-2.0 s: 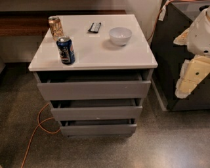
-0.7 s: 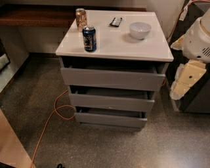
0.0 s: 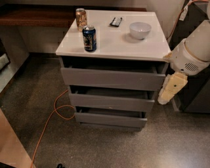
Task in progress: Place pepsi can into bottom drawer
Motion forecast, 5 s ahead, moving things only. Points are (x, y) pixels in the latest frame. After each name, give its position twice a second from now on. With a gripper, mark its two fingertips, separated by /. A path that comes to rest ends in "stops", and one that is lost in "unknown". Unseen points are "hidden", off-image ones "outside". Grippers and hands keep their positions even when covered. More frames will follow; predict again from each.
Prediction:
robot gripper: (164, 58)/(161, 103) (156, 68)/(153, 109) (148, 77)/(145, 115) (141, 86)/(138, 120) (134, 92)/(130, 124) (131, 96)/(128, 127) (129, 100)/(126, 131) (126, 104)/(123, 134) (124, 108)/(122, 137) (123, 110)/(121, 138) (122, 112)/(121, 139)

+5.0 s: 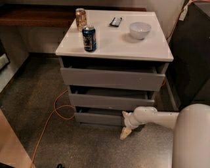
robot gripper: (122, 112)/(121, 139) (124, 112)/(123, 137) (123, 113)/(122, 137) (122, 113)/(120, 137) (122, 113)/(120, 136) (123, 112)/(120, 135) (124, 112)/(121, 134) (125, 111)/(121, 133) (123, 113)/(121, 128) (122, 115)/(120, 124) (122, 116)/(120, 124)

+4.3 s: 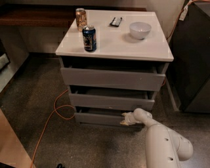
gray bottom drawer: (111, 117) (110, 118) (110, 118) (110, 119) (110, 120) stops
robot gripper: (122, 115)/(120, 123) (122, 116)/(120, 124) (121, 117)/(120, 125) (121, 118)/(120, 126) (121, 120)/(119, 127) (120, 121)/(119, 128) (120, 122)/(119, 129) stops

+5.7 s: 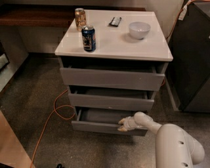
robot gripper: (118, 123)/(118, 130) (118, 117)/(115, 136) (116, 116)/(113, 138) (115, 122)/(115, 129) (115, 123)/(116, 125) (116, 123)/(116, 124) (117, 122)/(117, 124) (118, 122)/(118, 123) (118, 122)/(118, 124) (117, 123)/(117, 125) (117, 124)/(117, 126)

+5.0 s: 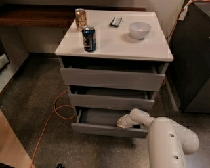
gray bottom drawer: (110, 123) (110, 125) (109, 127) (109, 129) (109, 130) (109, 132) stops
robot gripper: (117, 124)/(117, 126) (115, 128)/(116, 130) (114, 131)/(115, 133) (113, 134)/(114, 136) (112, 137)/(112, 139) (110, 141)/(110, 142) (108, 143)/(109, 145) (108, 140)/(109, 142) (109, 136)/(109, 138) (110, 131)/(110, 133) (111, 126)/(111, 128)

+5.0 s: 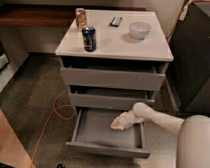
robot gripper: (111, 126)/(111, 128) (114, 110)/(115, 131) (116, 100)/(119, 130) (118, 96)/(122, 128) (118, 95)/(122, 127) (117, 93)/(122, 126) (116, 88)/(122, 122) (114, 81)/(121, 117) (113, 73)/(121, 110) (113, 66)/(122, 103) (113, 62)/(123, 100)

